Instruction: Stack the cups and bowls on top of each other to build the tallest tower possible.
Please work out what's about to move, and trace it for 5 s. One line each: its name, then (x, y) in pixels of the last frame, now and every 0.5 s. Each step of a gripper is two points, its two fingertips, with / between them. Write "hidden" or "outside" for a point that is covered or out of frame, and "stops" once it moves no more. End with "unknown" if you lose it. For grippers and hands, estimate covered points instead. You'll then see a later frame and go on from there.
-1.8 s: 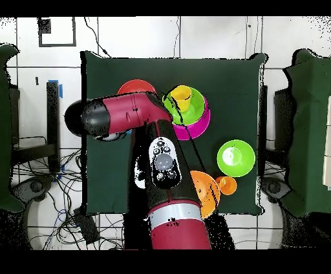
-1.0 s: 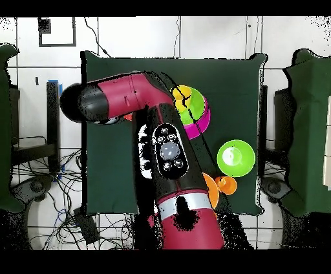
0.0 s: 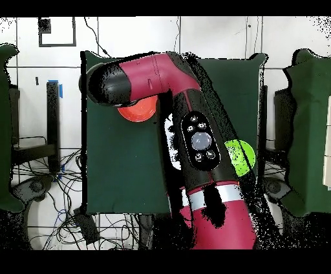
blue bowl: hidden hidden hidden (141, 63) (147, 65) (152, 65) (152, 61) (154, 58) (164, 57) (177, 55) (183, 55)
gripper: (130, 79)/(130, 79) (124, 69)/(124, 69) (123, 63)/(123, 63) (131, 63)/(131, 63) (134, 68)/(134, 68) (138, 70)/(138, 70) (138, 65)/(138, 65) (139, 63)/(139, 63) (147, 62)/(147, 62) (164, 59)/(164, 59) (169, 57)/(169, 57)

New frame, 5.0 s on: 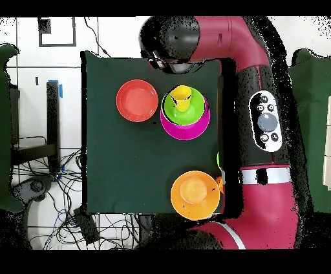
blue bowl: (183, 55) (180, 60) (179, 65) (179, 69) (179, 72) (179, 74) (182, 78) (184, 81) (183, 83) stops
gripper: (169, 57)/(169, 57) (169, 63)/(169, 63) (169, 69)/(169, 69) (170, 74)/(170, 74) (170, 77)/(170, 77) (171, 80)/(171, 80) (172, 83)/(172, 83) (173, 86)/(173, 86) (172, 88)/(172, 88) (171, 90)/(171, 90) (171, 90)/(171, 90)

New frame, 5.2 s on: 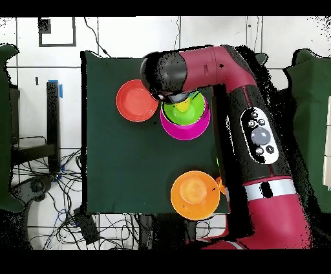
gripper: (171, 88)/(171, 88) (170, 86)/(170, 86) (169, 85)/(169, 85) (168, 87)/(168, 87) (166, 90)/(166, 90) (165, 92)/(165, 92) (165, 93)/(165, 93) (166, 93)/(166, 93) (169, 94)/(169, 94) stops

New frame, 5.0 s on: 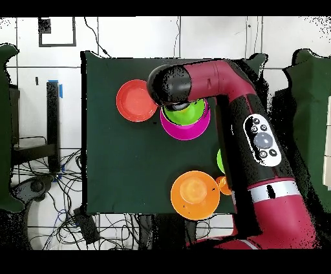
gripper: (171, 93)/(171, 93) (169, 95)/(169, 95) (168, 96)/(168, 96) (170, 95)/(170, 95) (176, 94)/(176, 94) (178, 97)/(178, 97) (177, 105)/(177, 105) (176, 107)/(176, 107) (176, 107)/(176, 107) (175, 107)/(175, 107) (172, 107)/(172, 107)

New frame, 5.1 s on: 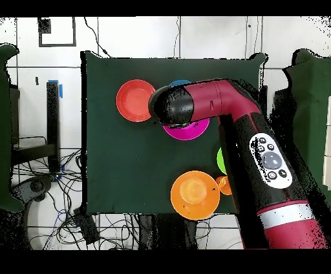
blue bowl: (181, 98) (181, 97) (180, 97) (173, 92) (173, 92) (173, 92) (173, 92) (176, 94) (180, 97) stops

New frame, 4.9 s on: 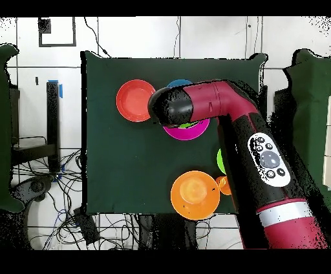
blue bowl: (180, 97) (181, 97) (185, 99) (190, 100) (190, 99) (188, 100) (189, 102) (187, 101) stops
gripper: (170, 105)/(170, 105) (170, 105)/(170, 105) (175, 108)/(175, 108) (179, 107)/(179, 107) (178, 106)/(178, 106) (177, 108)/(177, 108) (177, 108)/(177, 108) (175, 108)/(175, 108) stops

